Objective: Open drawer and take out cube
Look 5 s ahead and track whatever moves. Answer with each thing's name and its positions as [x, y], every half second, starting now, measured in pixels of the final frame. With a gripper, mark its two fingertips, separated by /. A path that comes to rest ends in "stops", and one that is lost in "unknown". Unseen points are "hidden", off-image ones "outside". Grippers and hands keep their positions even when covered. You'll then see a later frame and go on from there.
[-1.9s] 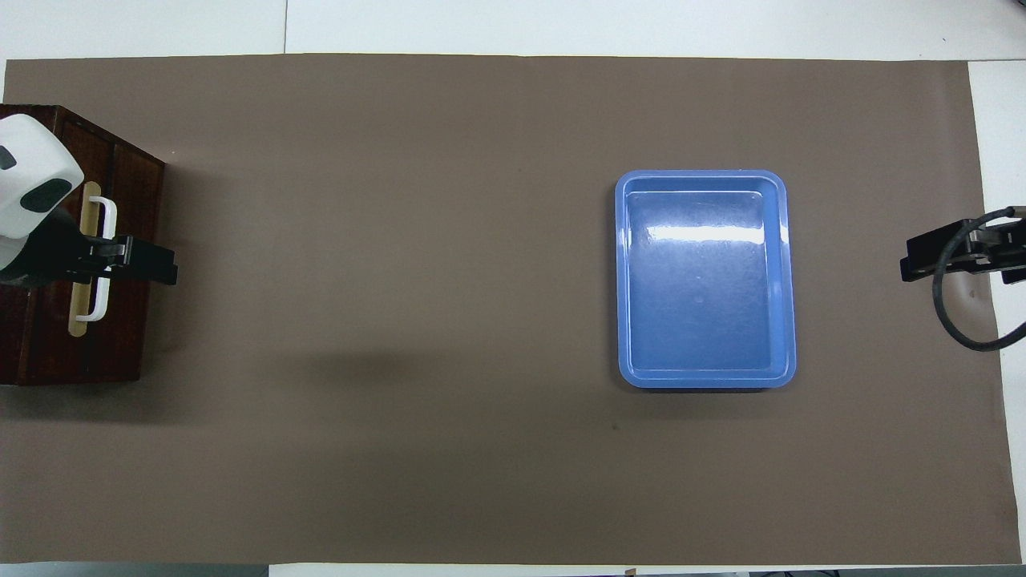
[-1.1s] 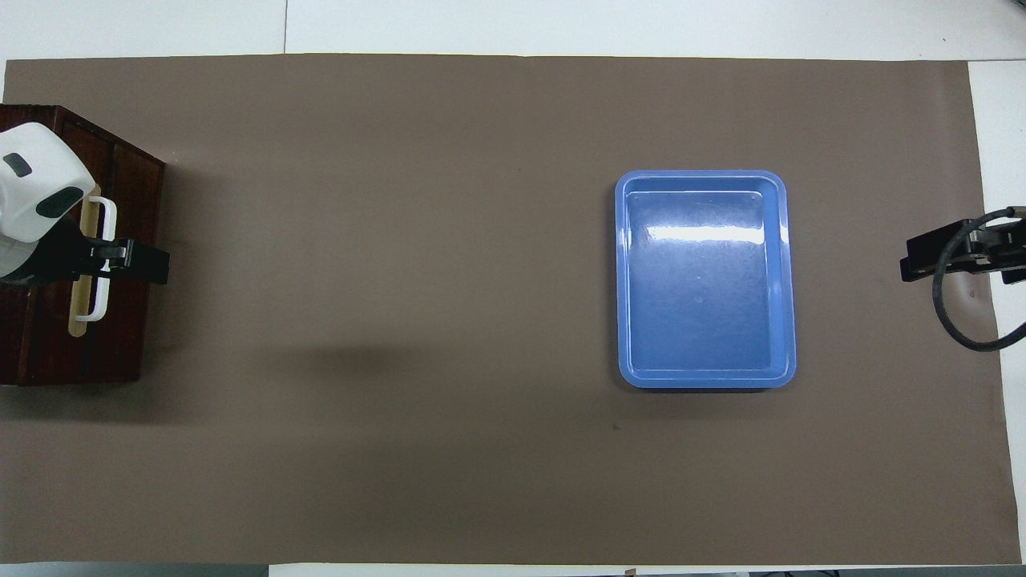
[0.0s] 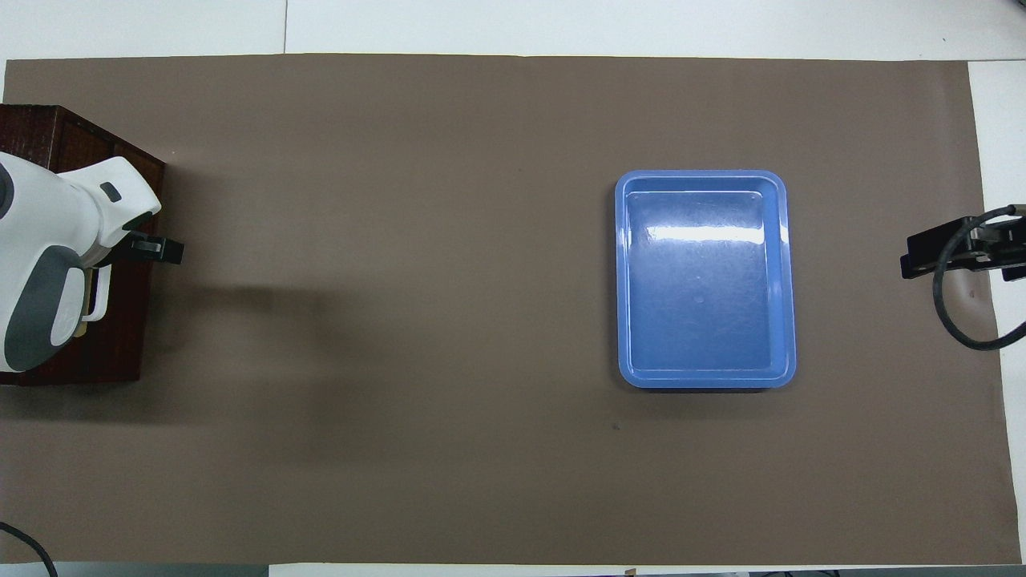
wooden drawer with white handle: [32, 252] [32, 252] [33, 252] [43, 252] [81, 252] [111, 253] stops
robot's left gripper: [163, 252]/[90, 240] [159, 249]/[85, 238] [168, 258]/[97, 246] [181, 259]/[110, 246] [231, 264]/[164, 245] [258, 271]/[193, 250] [261, 271]/[196, 250] [251, 253]/[180, 234] [211, 218]/[130, 225] [119, 187]/[63, 245] [85, 210]/[61, 279]

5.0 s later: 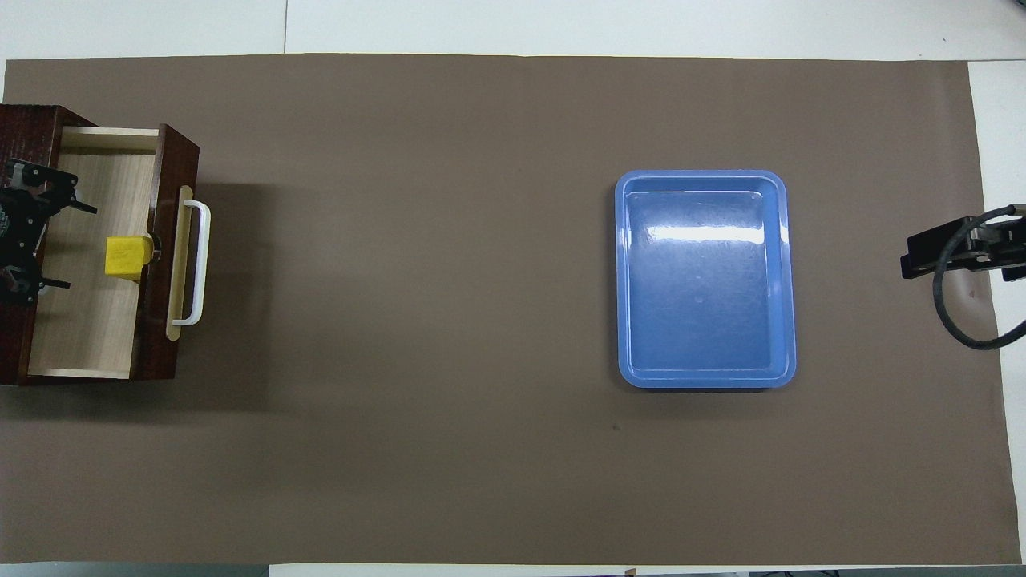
yellow cube: [128, 256] [128, 256] [128, 256] [127, 259] [110, 243] [116, 210] [257, 207] [361, 225] [372, 230] [374, 234] [372, 239]
robot's left gripper: [82, 209]/[56, 278] [98, 213]/[87, 281] [113, 222]/[107, 288] [122, 236]/[118, 282] [119, 234]/[116, 272] [97, 185]/[91, 229] [263, 189]/[259, 232] [345, 205]/[347, 248] [352, 208]/[354, 251] [353, 214]/[356, 256] [352, 220]/[355, 261]
robot's right gripper: [1005, 269]/[910, 267] [1002, 270]/[907, 268] [1002, 270]/[907, 268] [1002, 270]/[907, 268] [998, 272]/[904, 270] [891, 310]/[810, 278] [749, 343]/[694, 281] [590, 321]/[564, 252] [512, 324]/[496, 256] [443, 315]/[432, 246] [411, 297]/[404, 228]

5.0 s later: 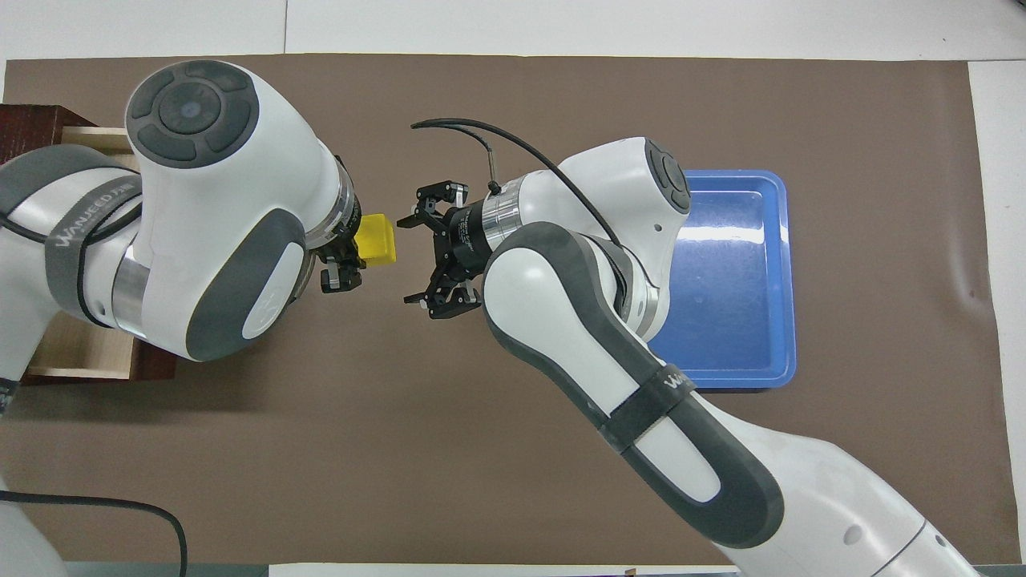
wooden drawer with white handle: [115, 253] [115, 253] [115, 253] [115, 253] [115, 253] [115, 253] [115, 253] [115, 253] [89, 253] [55, 252] [32, 252]
yellow cube: [372, 239] [367, 239] [370, 242] [371, 243] [372, 243] [372, 242] [387, 232] [494, 201] [573, 230] [632, 281] [669, 319]
robot's left gripper: [352, 220]/[355, 261] [346, 220]/[350, 261] [351, 223]/[354, 264] [351, 223]/[354, 264] [351, 226]/[354, 267] [350, 224]/[354, 268] [318, 203]/[321, 274] [237, 206]/[233, 272] [165, 213]/[153, 278] [82, 207]/[70, 273] [74, 207]/[60, 273]
robot's right gripper: [410, 296]/[403, 228] [398, 297]/[390, 227] [391, 280]/[386, 210] [381, 281]/[376, 219] [375, 270]/[372, 229] [375, 269]/[372, 228] [384, 263]/[382, 222] [497, 214]/[496, 175] [620, 264]/[615, 227] [672, 310]/[667, 275] [668, 335]/[663, 301]

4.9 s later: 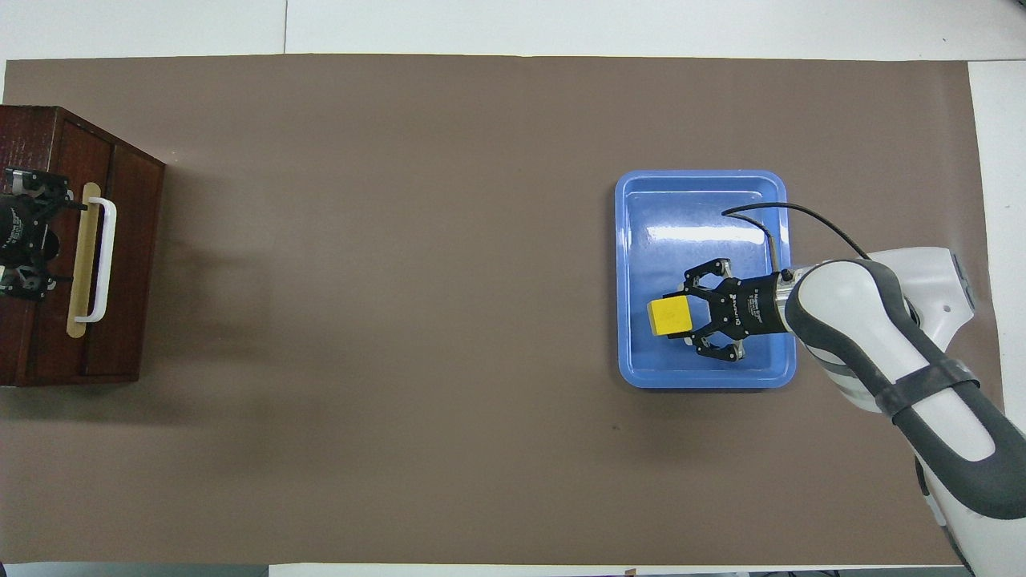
yellow cube: [670, 316] [663, 329] [665, 336] [659, 341] stops
robot's left gripper: [73, 207]/[60, 273] [78, 186]/[49, 254] [101, 198]/[39, 253] [92, 238]/[9, 263] [138, 241]/[57, 262] [138, 279]/[56, 284] [145, 280]/[63, 284] [145, 279]/[63, 283] [152, 280]/[69, 282] [148, 280]/[65, 283] [143, 279]/[60, 283]
robot's right gripper: [669, 332]/[663, 298] [662, 345]/[657, 312] [663, 353]/[658, 320] [658, 359]/[653, 326] [665, 368]/[656, 313] [662, 358]/[652, 298] [740, 321]/[703, 259] [869, 279]/[794, 260] [1003, 250]/[912, 266] [1009, 272]/[920, 285] [1009, 258]/[916, 270]

